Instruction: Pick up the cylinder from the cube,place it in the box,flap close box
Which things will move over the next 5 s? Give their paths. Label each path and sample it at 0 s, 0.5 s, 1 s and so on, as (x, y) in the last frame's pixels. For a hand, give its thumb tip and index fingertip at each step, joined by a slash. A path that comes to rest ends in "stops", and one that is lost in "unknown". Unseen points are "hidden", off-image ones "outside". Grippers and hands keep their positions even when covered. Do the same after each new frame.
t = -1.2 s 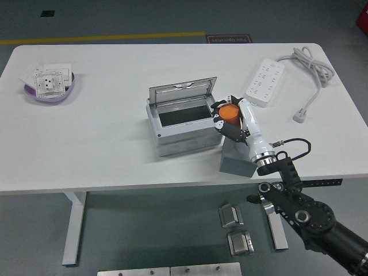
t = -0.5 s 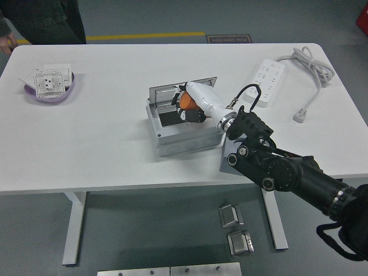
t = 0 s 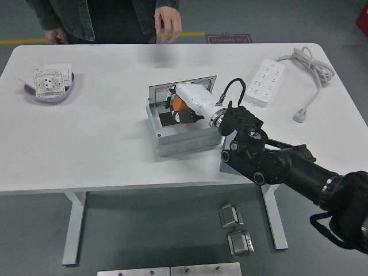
orange cylinder: (182, 103) (180, 106) (174, 120) hidden hidden hidden hidden hidden hidden hidden hidden
transparent hinged box lid: (182, 90) (182, 89) (181, 88) (182, 90) (182, 92) (182, 101) (184, 112) stops
white and black robot hand: (172, 112)/(167, 106) (169, 112)/(161, 97) (162, 119)/(160, 86) (165, 97)/(166, 63) (162, 81)/(166, 49) (166, 110)/(165, 86) (175, 124)/(174, 100) (209, 91)/(213, 66) (282, 81)/(296, 62) (310, 83)/(334, 62) (316, 83)/(342, 61)
human hand on the left: (66, 43)/(56, 45) (114, 12)/(114, 16) (116, 20)/(119, 25) (113, 25)/(113, 31) (113, 25)/(113, 30) (113, 24)/(114, 30) (112, 20)/(113, 26) outside outside outside outside
human hand on the right: (158, 32)/(164, 40) (172, 79)/(178, 85) (173, 76)/(177, 86) (174, 76)/(179, 94) (173, 75)/(179, 94) (174, 73)/(178, 92) (159, 70)/(165, 88) (66, 51)/(72, 56) outside outside outside

